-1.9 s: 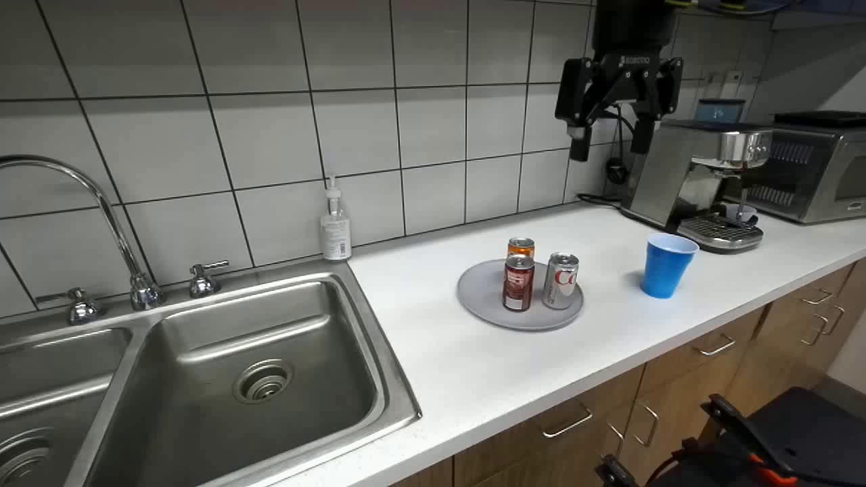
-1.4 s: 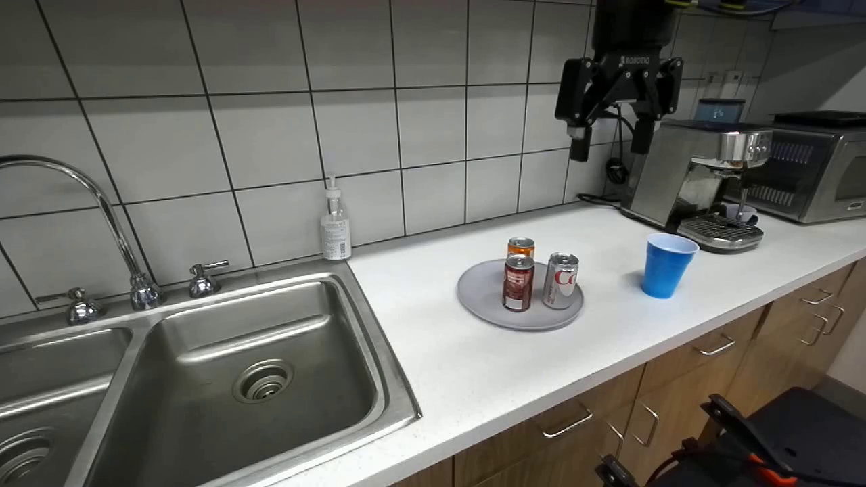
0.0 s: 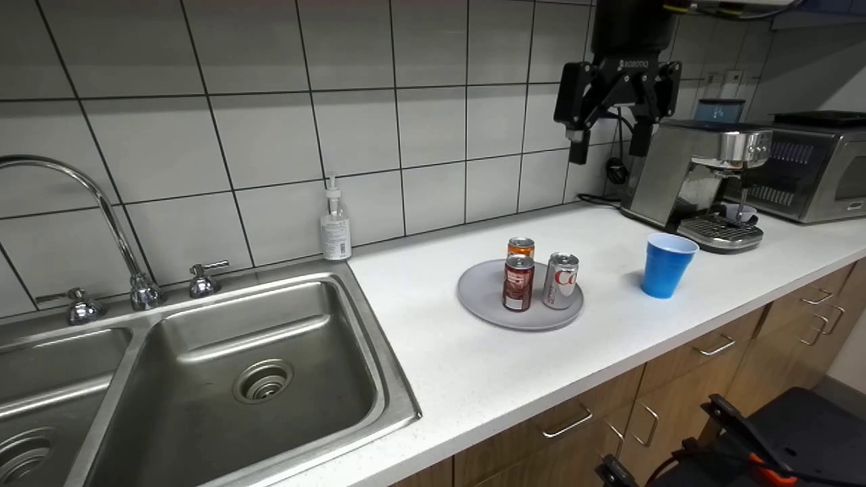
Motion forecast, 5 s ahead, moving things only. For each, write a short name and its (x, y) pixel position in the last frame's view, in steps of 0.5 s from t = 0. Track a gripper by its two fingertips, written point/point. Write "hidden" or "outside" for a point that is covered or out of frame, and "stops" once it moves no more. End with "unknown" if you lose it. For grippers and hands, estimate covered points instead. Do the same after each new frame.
gripper: (633, 154)/(581, 162) (621, 167)/(570, 175) (615, 183)/(564, 191) (610, 211)/(557, 217) (596, 230)/(543, 236) (589, 251)/(537, 257) (576, 258)/(526, 265) (562, 262)/(514, 268) (551, 268)/(504, 273) (545, 272)/(500, 277) (540, 273)/(496, 278)

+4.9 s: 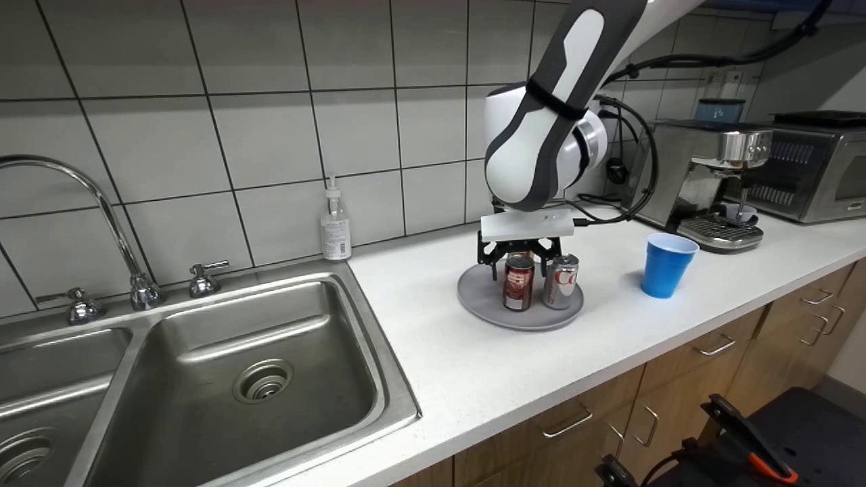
dark red soda can: (518, 284) (517, 283) (512, 280) (508, 278) (501, 278) (496, 297) (493, 315) (492, 328) (494, 336) (495, 340) (495, 343)
gripper: (541, 273)/(497, 278) (533, 276)/(503, 279) (532, 275)/(502, 279) (523, 270)/(493, 273) (518, 271)/(485, 275) (513, 288)/(479, 294) (511, 306)/(476, 314) (509, 317)/(473, 326) (512, 325)/(477, 334) (519, 320)/(469, 334) (518, 310)/(465, 324)

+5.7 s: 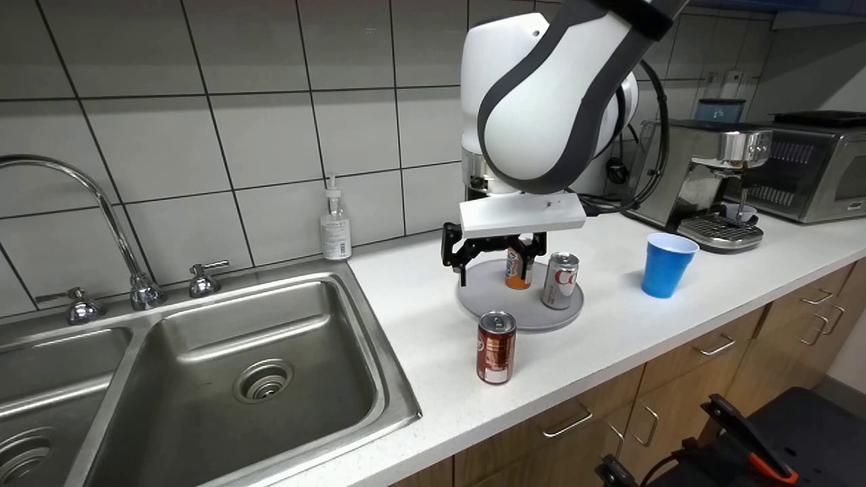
gripper: (517, 274)/(464, 282) (530, 254)/(477, 260) (558, 238)/(508, 244) (590, 230)/(542, 237) (606, 233)/(561, 241) (603, 237)/(559, 245) (601, 238)/(557, 246) (593, 246)/(548, 252) (595, 248)/(550, 254) (596, 253)/(552, 261) (589, 257)/(546, 266)

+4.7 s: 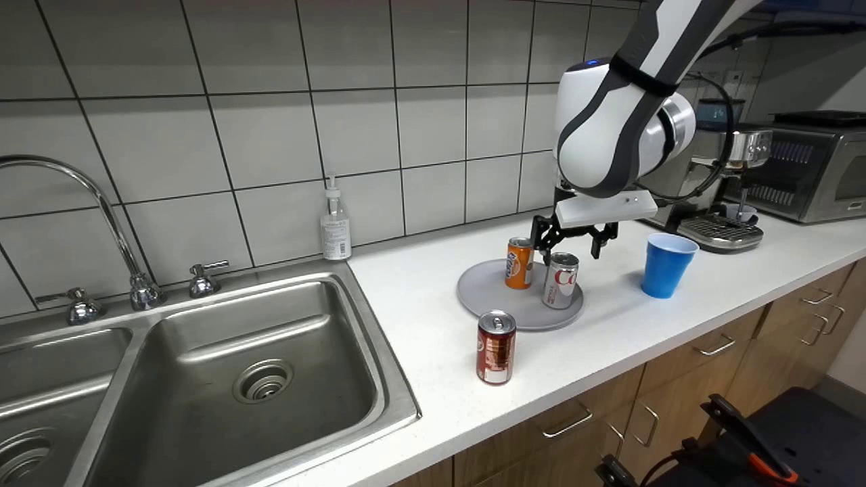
gripper: (592, 255)/(548, 263) (588, 260)/(546, 269) (578, 267)/(549, 273) (575, 265)/(547, 271) (576, 261)/(547, 266) (581, 259)/(553, 264) (587, 260)/(550, 267) (592, 265)/(550, 274) (580, 269)/(550, 276) (575, 267)/(547, 274) (574, 266)/(546, 271)

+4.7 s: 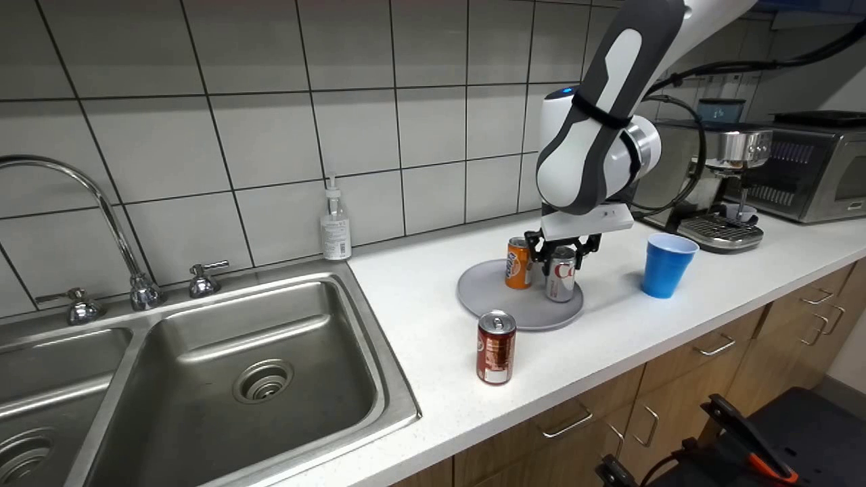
silver soda can: (560, 273) (561, 269) (570, 268) (585, 270) (601, 273) (614, 277) (620, 284) (621, 287) stops
gripper: (575, 267)/(547, 273) (574, 263)/(546, 268) (585, 261)/(556, 265) (604, 260)/(574, 263) (622, 265)/(591, 268) (631, 272)/(600, 275) (637, 277)/(605, 280) (639, 280)/(606, 284) (642, 281)/(604, 286) (646, 274)/(599, 280) (641, 261)/(594, 266)

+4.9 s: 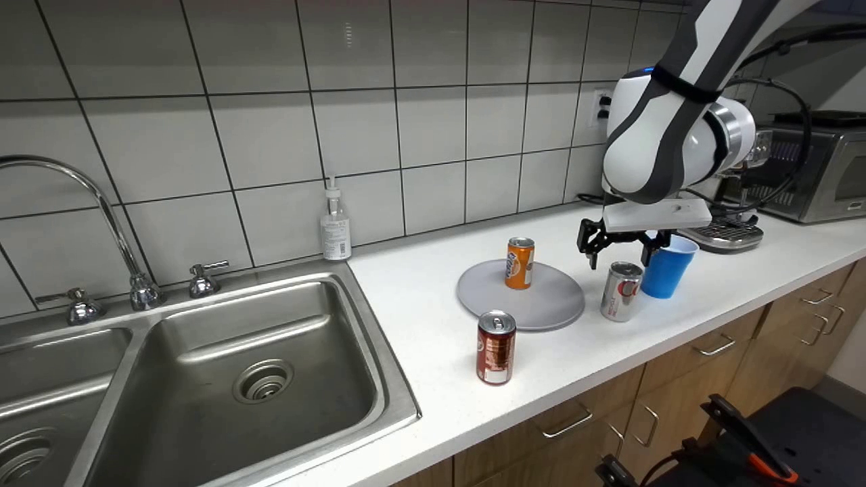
gripper: (642, 263)/(595, 268) (628, 254)/(582, 260) (600, 252)/(556, 260) (581, 253)/(539, 261) (579, 250)/(538, 259) (578, 252)/(537, 260) (573, 254)/(532, 261) (567, 248)/(528, 256) (557, 252)/(519, 260) (549, 254)/(512, 262) (545, 255)/(509, 263)

